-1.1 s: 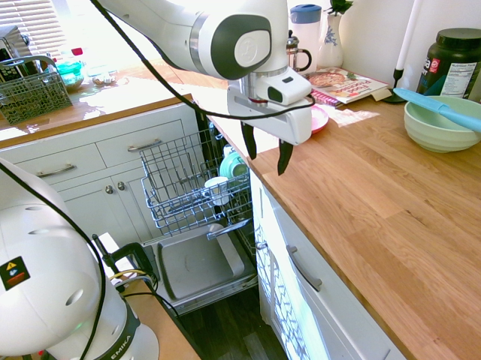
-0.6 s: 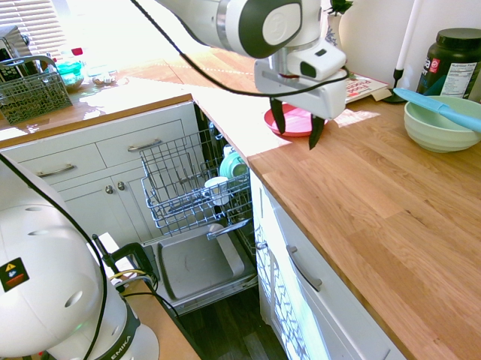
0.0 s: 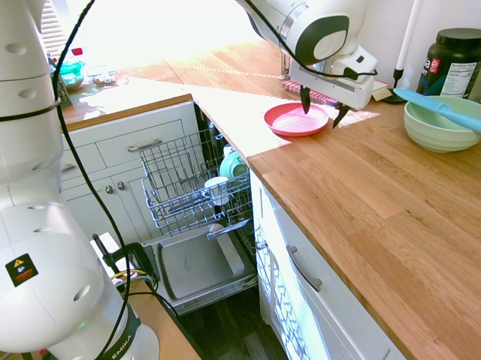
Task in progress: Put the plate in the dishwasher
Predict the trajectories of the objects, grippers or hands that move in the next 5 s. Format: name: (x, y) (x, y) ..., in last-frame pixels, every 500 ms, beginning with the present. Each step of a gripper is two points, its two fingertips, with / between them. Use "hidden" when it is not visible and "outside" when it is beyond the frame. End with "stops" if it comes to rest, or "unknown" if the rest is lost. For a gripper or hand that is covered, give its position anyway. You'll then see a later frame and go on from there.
pink plate: (296, 119) (295, 119) (295, 119) (290, 116) (281, 114) (268, 106) (234, 67) (210, 104) (186, 142) (182, 156) (178, 169)
robot gripper: (306, 114)/(334, 128) (302, 118)/(326, 131) (297, 122)/(317, 134) (296, 124)/(308, 133) (296, 122)/(301, 127) (291, 104)/(293, 109) (252, 45)/(256, 49) (215, 82)/(220, 84) (178, 119)/(185, 119) (176, 132)/(181, 130) (174, 143)/(177, 140)

